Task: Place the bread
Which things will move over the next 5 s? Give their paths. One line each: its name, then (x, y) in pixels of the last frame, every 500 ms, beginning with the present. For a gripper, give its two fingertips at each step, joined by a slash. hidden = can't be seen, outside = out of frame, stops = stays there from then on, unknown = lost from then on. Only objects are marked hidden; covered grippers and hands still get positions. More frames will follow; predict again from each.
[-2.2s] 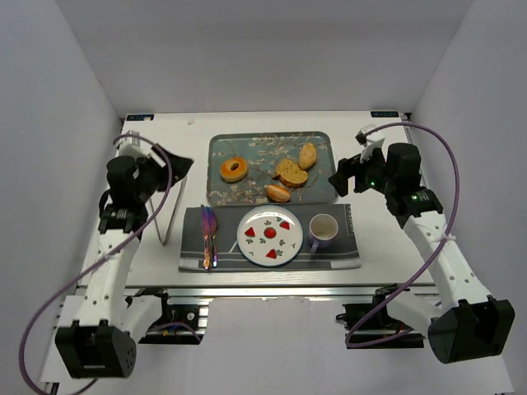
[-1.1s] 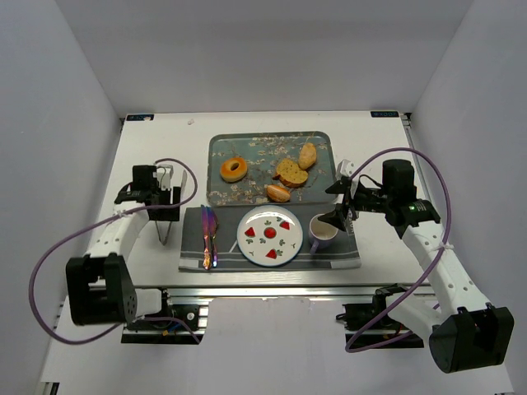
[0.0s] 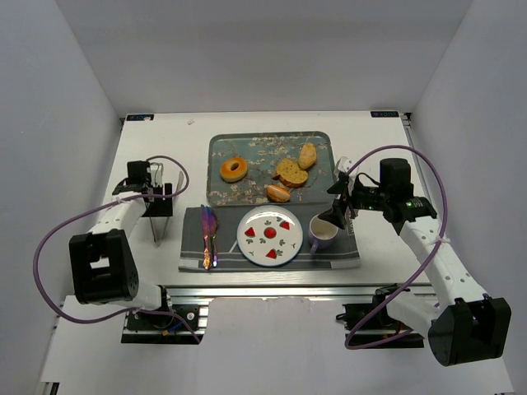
metal tongs: (161, 207) (161, 207) (166, 197) (200, 183) (238, 176) (254, 170) (254, 176) (254, 178) (254, 173) (252, 161) (242, 189)
bread slice: (291, 173) (291, 173) (291, 173) (291, 173) (291, 173) (291, 173) (291, 173) (291, 173) (291, 169) (289, 157) (282, 180)
croissant: (307, 156) (307, 156) (307, 156) (307, 156) (307, 156) (307, 156) (307, 156) (307, 156) (308, 156) (314, 159) (318, 166)
robot's left gripper: (145, 215)/(167, 214) (149, 221)/(170, 220) (164, 218)/(164, 218) (213, 194)/(217, 193) (240, 182)/(246, 179) (247, 177)/(254, 175) (247, 183)/(254, 182) (250, 187)/(254, 186) (251, 179)/(255, 178) (246, 168)/(250, 168) (232, 200)/(236, 200)
robot's right gripper: (318, 215)/(327, 191) (318, 215)/(328, 191) (320, 214)/(330, 190) (321, 213)/(331, 189) (323, 212)/(334, 187) (326, 210)/(338, 186) stops

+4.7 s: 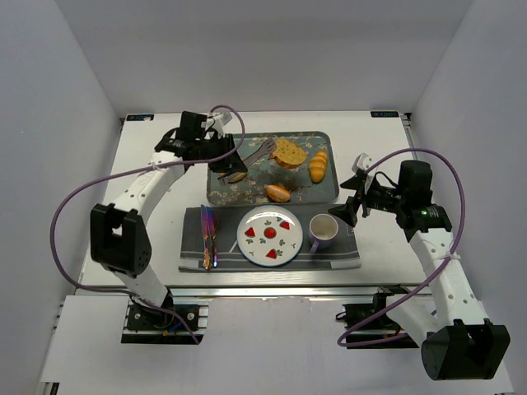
metal tongs: (249, 160) (236, 213) (229, 237) (226, 221) (236, 208) (247, 204) (251, 205) (251, 205) (254, 201) stops
bread slice: (287, 153) (278, 201) (269, 228) stops
small oval bun: (278, 193) (278, 193) (278, 193) (278, 193) (278, 193) (278, 193) (278, 193) (279, 192) (281, 192) (282, 184) (281, 179)
robot's left gripper: (243, 170)/(246, 170) (226, 225)/(230, 225) (222, 248)/(228, 246) (218, 242)/(227, 239) (232, 216)/(240, 212) (240, 214)/(247, 208) (242, 218)/(250, 211) (245, 218)/(253, 210) (248, 213)/(255, 206) (252, 210)/(256, 206) (246, 210)/(250, 206)

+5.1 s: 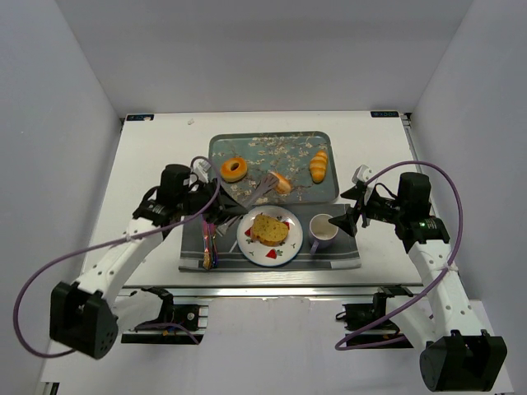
metal tongs: (248, 202) (230, 244) (227, 263) (227, 260) (226, 255) (225, 255) (221, 251) (212, 244) (171, 212) (160, 206) (161, 206)
small oval bun: (279, 182) (266, 222) (258, 249) stops
robot's left gripper: (243, 215)/(247, 212) (226, 257)/(230, 253) (222, 276)/(226, 271) (221, 274)/(228, 266) (219, 266)/(226, 258) (218, 269)/(226, 261) (219, 267)/(224, 262) (212, 250)/(215, 247) (177, 216)/(181, 214) (160, 220)/(164, 219) (144, 216)/(168, 209)

